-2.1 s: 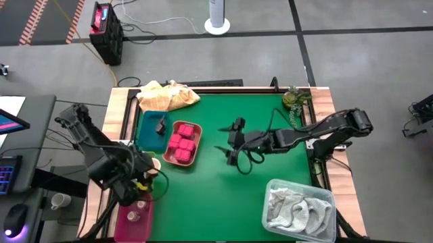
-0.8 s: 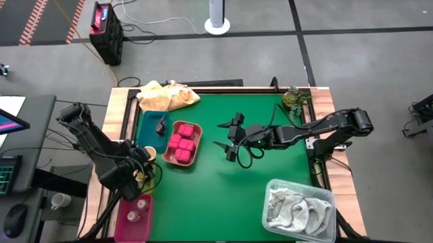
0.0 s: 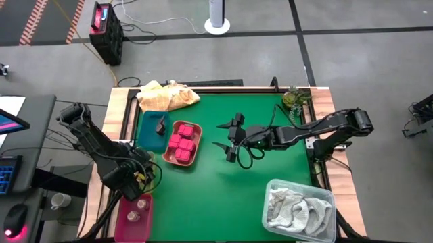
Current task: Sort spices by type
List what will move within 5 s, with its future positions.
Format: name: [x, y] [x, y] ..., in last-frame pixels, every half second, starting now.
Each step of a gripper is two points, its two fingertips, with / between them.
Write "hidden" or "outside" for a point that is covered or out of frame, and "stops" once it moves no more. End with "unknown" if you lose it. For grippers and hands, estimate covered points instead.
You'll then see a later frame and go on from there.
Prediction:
robot's left gripper: [143, 152]/[151, 163] [151, 143]/[158, 157] [158, 133]/[163, 145] [166, 139]/[167, 151] [169, 146]/[167, 156] [167, 156]/[164, 165] [167, 156]/[166, 163] [167, 156]/[165, 163] [168, 149]/[167, 156] stops
robot's right gripper: [213, 142]/[217, 127] [218, 134]/[221, 118] [227, 119]/[229, 106] [228, 114]/[230, 101] [235, 112]/[237, 100] [250, 121]/[250, 109] [261, 120]/[261, 112] [269, 121]/[268, 111] [272, 121]/[275, 111] [276, 122]/[279, 113] [273, 126]/[277, 117]

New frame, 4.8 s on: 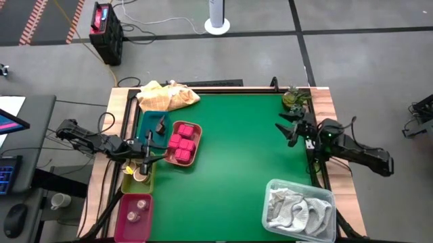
robot's right gripper: [275, 123]/[279, 114] [272, 129]/[275, 119] [271, 131]/[275, 121] [272, 141]/[271, 131] [272, 146]/[271, 135] stops

